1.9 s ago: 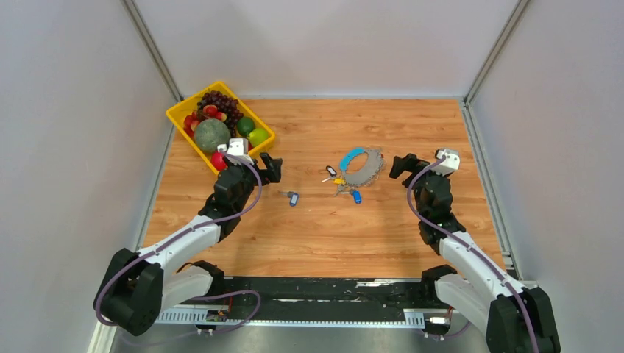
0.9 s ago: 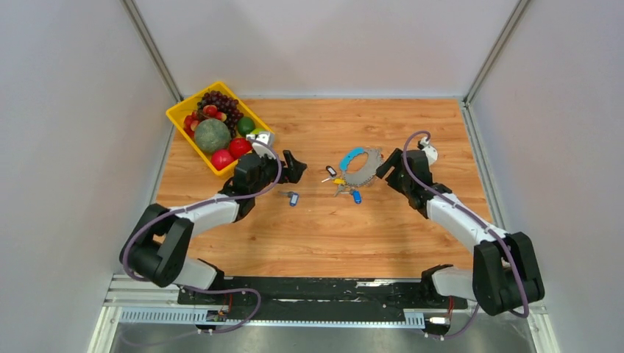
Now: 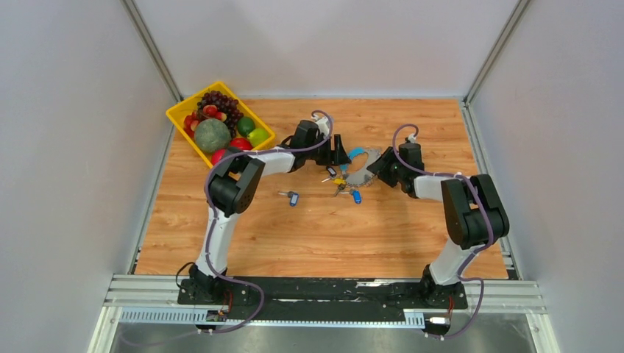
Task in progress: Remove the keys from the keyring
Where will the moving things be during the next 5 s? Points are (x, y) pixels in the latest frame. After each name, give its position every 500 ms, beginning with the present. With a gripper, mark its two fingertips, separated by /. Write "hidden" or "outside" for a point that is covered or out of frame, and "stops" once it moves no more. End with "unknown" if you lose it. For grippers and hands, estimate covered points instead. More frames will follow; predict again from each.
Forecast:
large grey keyring with blue handle: (362, 167) (361, 165) (357, 158) (363, 170) (361, 173) (360, 175) (360, 175) (352, 169) (332, 162) (315, 173) (319, 187)
key with blue tag: (353, 195) (353, 193) (357, 179) (353, 195) (352, 200) (352, 206) (354, 207) (348, 201) (333, 196) (311, 212) (305, 236)
key with yellow tag: (339, 183) (337, 182) (342, 183) (342, 201) (340, 210) (344, 213) (346, 212) (340, 210) hidden (299, 212) (293, 232)
key with black tag: (330, 174) (330, 174) (345, 187) (346, 197) (345, 201) (345, 205) (345, 203) (344, 203) hidden (292, 206) (289, 225)
key with red tag: hidden hidden (355, 145) hidden (355, 157) (356, 161) hidden hidden (336, 137) hidden hidden
robot's left gripper: (337, 161)/(350, 161) (341, 158)/(345, 158) (335, 165)/(344, 164) (320, 146)/(332, 149) (322, 169)/(331, 165) (342, 180)/(348, 174) (360, 183)/(364, 178) (352, 178)/(355, 176) (312, 148)/(318, 150) (300, 155)/(306, 160) (315, 173)/(319, 177)
robot's right gripper: (369, 168)/(377, 174) (371, 172)/(371, 172) (369, 160)/(369, 160) (370, 163)/(370, 163) (370, 167)/(370, 167) (369, 169)/(369, 169) (368, 169)/(368, 169) (366, 173)/(372, 168) (363, 172)/(379, 164) (364, 170)/(379, 160) (344, 186)/(356, 169)

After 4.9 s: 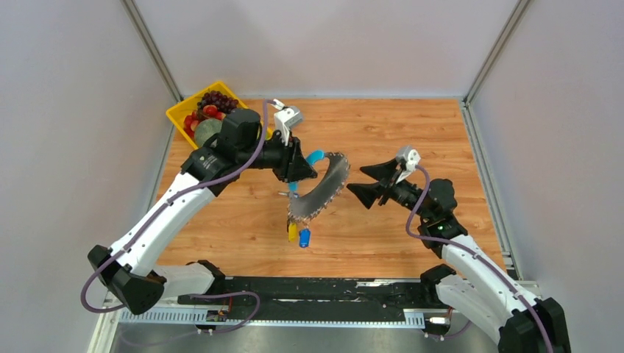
large grey keyring with blue handle: (319, 186) (320, 190) (319, 192) (318, 195) (316, 196) (314, 193) (316, 180) (316, 177) (310, 174) (300, 195) (301, 199)
key with blue tag: (304, 237) (309, 231) (307, 229) (303, 232) (300, 234) (308, 231) (308, 221) (308, 218) (315, 211) (311, 189) (306, 174)
key with yellow tag: (293, 232) (294, 231) (295, 228) hidden hidden (292, 231) (294, 220) (294, 215) hidden hidden (311, 199)
key with black tag: (289, 225) hidden hidden hidden hidden hidden hidden hidden hidden hidden (307, 199)
key with red tag: hidden hidden hidden hidden hidden (314, 176) hidden hidden hidden hidden (289, 241)
robot's left gripper: (313, 170)/(317, 174) (319, 185)/(322, 186) (320, 186)/(322, 187) (319, 189)/(322, 190) (311, 187)/(315, 190) (306, 180)/(310, 183) (306, 165)/(311, 168) (307, 164)/(312, 167) (300, 161)/(306, 163) (299, 174)/(310, 175) (267, 157)/(288, 162)
robot's right gripper: (348, 184)/(360, 168) (339, 183)/(350, 165) (326, 191)/(336, 171) (334, 169)/(334, 169) (344, 161)/(344, 161) (335, 177)/(345, 163) (329, 220)/(334, 201) (305, 225)/(307, 207) (310, 216)/(310, 216) (307, 198)/(307, 198) (302, 183)/(302, 183)

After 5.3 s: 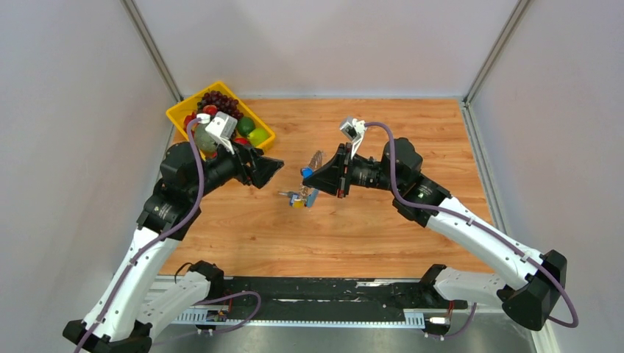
large grey keyring with blue handle: (313, 179) (304, 191) (307, 197) (308, 193) (303, 194) (311, 189) (317, 190) (314, 202) stops
key with blue tag: (306, 173) (306, 174) (307, 174) (306, 174) (306, 172) (311, 170) (314, 176) (310, 181) (308, 185) stops
key with yellow tag: (297, 204) (298, 214) (313, 219) (316, 212) (311, 203) (316, 203) (323, 204) (325, 207) (327, 209) (326, 211) (315, 211)
key with black tag: (301, 197) (302, 206) (306, 218) (316, 213) (312, 209) (316, 207) (324, 208) (328, 217) (329, 214) (326, 214) (313, 217)
key with red tag: hidden (305, 198) (302, 203) (295, 202) (292, 206) hidden hidden (309, 209) hidden hidden hidden
robot's left gripper: (263, 151)/(283, 161) (282, 161)/(291, 175) (290, 165)/(293, 171) (294, 170)/(296, 177) (295, 171)/(297, 179) (284, 164)/(296, 169) (298, 179)/(308, 173) (309, 183)/(314, 173) (314, 173)/(314, 173) (310, 174)/(310, 174) (315, 177)/(315, 177)
robot's right gripper: (304, 180)/(304, 180) (304, 180)/(304, 180) (304, 181)/(304, 181) (304, 181)/(304, 181) (302, 181)/(302, 181) (312, 172)/(312, 172) (310, 183)/(310, 183) (305, 189)/(305, 189) (302, 186)/(305, 188) (320, 183)/(326, 185) (336, 186)/(339, 177)

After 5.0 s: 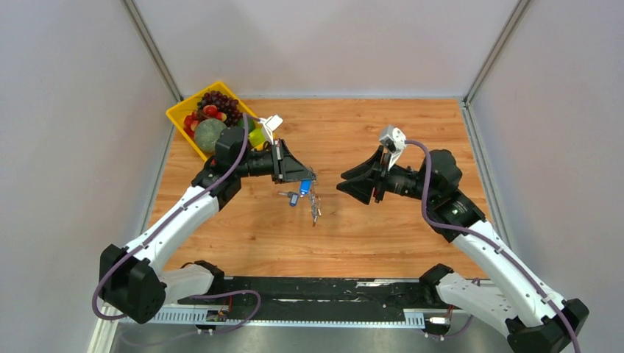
large grey keyring with blue handle: (314, 199) (315, 206) (311, 200) (309, 196) (311, 197) (323, 203) (328, 201) (331, 195) (325, 177) (313, 164) (311, 164)
key with blue tag: (305, 186) (303, 191) (304, 189) (306, 187) (308, 186) (319, 193) (321, 190) (322, 185) (315, 174) (299, 162) (297, 163)
key with yellow tag: (317, 212) (288, 208) (291, 196) (291, 200) (291, 202) (305, 204) (305, 202) (307, 194) (301, 178) (287, 164) (288, 165)
key with black tag: (315, 217) (282, 207) hidden (285, 197) (285, 204) (297, 203) hidden hidden hidden hidden hidden
key with red tag: hidden (329, 230) hidden hidden hidden hidden (331, 220) (345, 230) hidden hidden hidden
robot's left gripper: (315, 176)/(315, 176) (315, 179)/(315, 179) (315, 178)/(315, 178) (316, 176)/(316, 176) (317, 173)/(317, 173) (318, 177)/(320, 175) (315, 181)/(319, 181) (284, 161)/(292, 168) (291, 176)/(298, 181) (290, 171)/(296, 177) (289, 164)/(299, 171)
robot's right gripper: (337, 185)/(341, 176) (323, 199)/(327, 185) (310, 201)/(315, 187) (310, 191)/(314, 183) (312, 183)/(312, 183) (326, 186)/(326, 186) (328, 185)/(328, 185) (329, 179)/(329, 179) (320, 167)/(320, 167) (305, 153)/(305, 153) (302, 155)/(302, 155)

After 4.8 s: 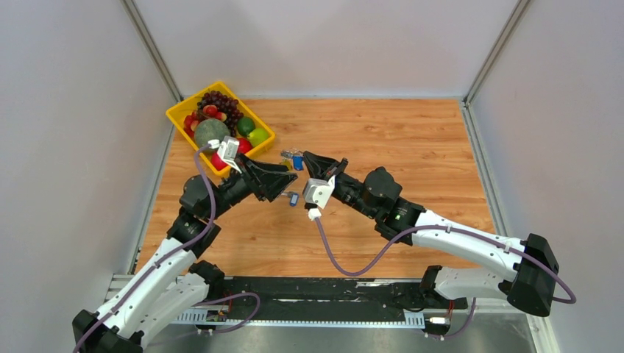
large grey keyring with blue handle: (312, 164) (309, 164) (308, 165) (308, 172) (306, 193) (292, 206) (311, 203) (288, 199) (302, 215) (302, 212) (305, 210)
key with blue tag: (297, 163) (296, 163) (295, 162) (296, 172) (300, 184) (293, 185) (293, 184) (291, 186) (294, 194) (298, 197) (300, 196)
key with yellow tag: (288, 165) hidden hidden hidden (293, 202) hidden hidden (266, 203) (295, 232) (286, 228) hidden
key with black tag: hidden hidden hidden hidden hidden hidden hidden (260, 209) (300, 239) (288, 235) hidden
key with red tag: hidden hidden hidden hidden hidden hidden (340, 236) hidden (318, 216) hidden hidden
robot's left gripper: (287, 166)/(296, 173) (294, 163)/(302, 169) (302, 163)/(303, 163) (303, 173)/(303, 173) (303, 189)/(303, 189) (295, 193)/(295, 193) (296, 191)/(296, 191) (294, 194)/(294, 194) (297, 200)/(297, 200) (302, 203)/(302, 203) (304, 201)/(304, 201)
robot's right gripper: (303, 154)/(303, 154) (302, 156)/(302, 156) (302, 157)/(302, 157) (304, 163)/(304, 163) (314, 186)/(314, 186) (314, 213)/(317, 194) (307, 218)/(319, 187) (314, 197)/(333, 172) (314, 190)/(333, 166) (318, 197)/(323, 182) (310, 206)/(313, 194)

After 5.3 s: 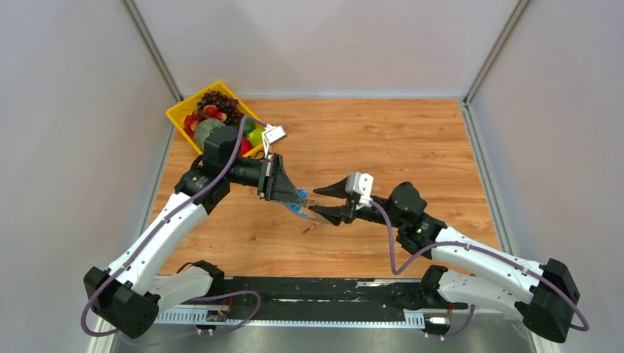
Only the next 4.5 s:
large grey keyring with blue handle: (307, 208) (309, 209) (316, 217) (314, 223) (313, 229) (317, 219) (316, 211) (314, 216) (313, 220) (313, 221)
key with yellow tag: hidden hidden (292, 208) (288, 215) (287, 221) (290, 218) (289, 218) (285, 222) stops
key with red tag: (308, 229) (324, 231) (323, 234) hidden (327, 259) (342, 242) (346, 227) (344, 228) (339, 231) (335, 234)
robot's right gripper: (309, 206)/(313, 191) (313, 200)/(313, 199) (318, 206)/(318, 206) (314, 210)/(314, 210) (314, 210)/(314, 210) (319, 215)/(317, 201) (331, 205)/(333, 191) (322, 210)/(324, 195) (311, 202)/(312, 190) (307, 211)/(306, 201)

